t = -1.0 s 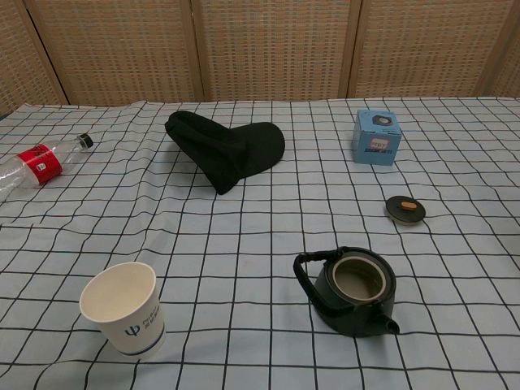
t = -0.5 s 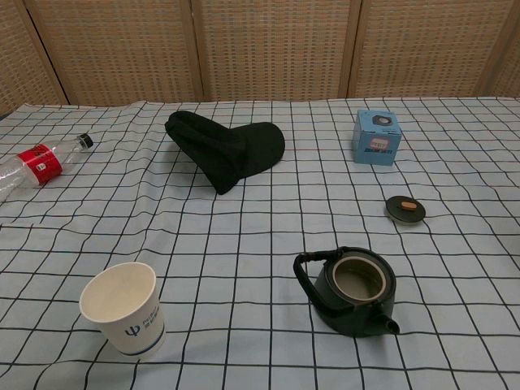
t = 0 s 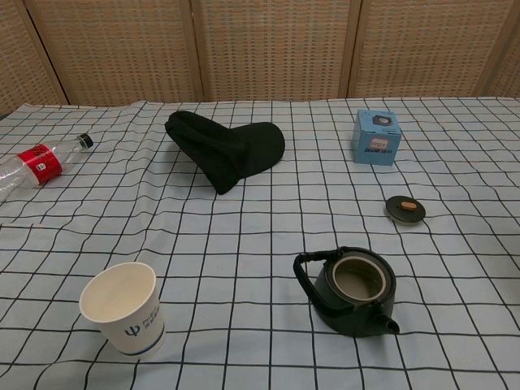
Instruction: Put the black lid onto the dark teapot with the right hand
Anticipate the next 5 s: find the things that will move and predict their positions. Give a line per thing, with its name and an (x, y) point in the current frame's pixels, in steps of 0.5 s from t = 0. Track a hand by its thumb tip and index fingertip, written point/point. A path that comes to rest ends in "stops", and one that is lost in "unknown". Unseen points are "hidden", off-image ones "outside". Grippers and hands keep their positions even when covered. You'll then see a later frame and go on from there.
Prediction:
black lid with wooden knob: (405, 210) (405, 210) (405, 210) (405, 210) (405, 210) (408, 214) (401, 193) (367, 174) (342, 229) (340, 253) (340, 256)
right robot hand: outside (463, 214)/(424, 148) (418, 221)/(389, 172) (415, 225)/(389, 182) (412, 230)/(390, 192) (408, 232)/(393, 200) (401, 213)/(384, 178) (369, 199)/(349, 157) (347, 260)/(319, 209) (345, 285)/(317, 233) (344, 288)/(314, 237)

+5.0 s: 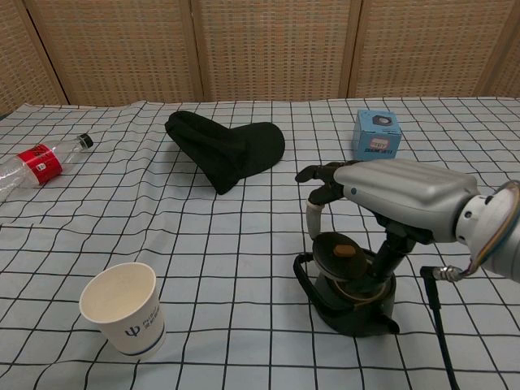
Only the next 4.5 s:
black lid with wooden knob: (340, 256) (344, 260) (346, 264) (359, 272) stops
right robot hand: (344, 288)/(314, 237) (349, 292)/(320, 241) (352, 292)/(317, 237) (359, 280)/(323, 240) (356, 232)/(328, 241) (360, 236)/(339, 260) (358, 247)/(338, 272) (381, 234)/(353, 228) (416, 215)/(375, 163) outside

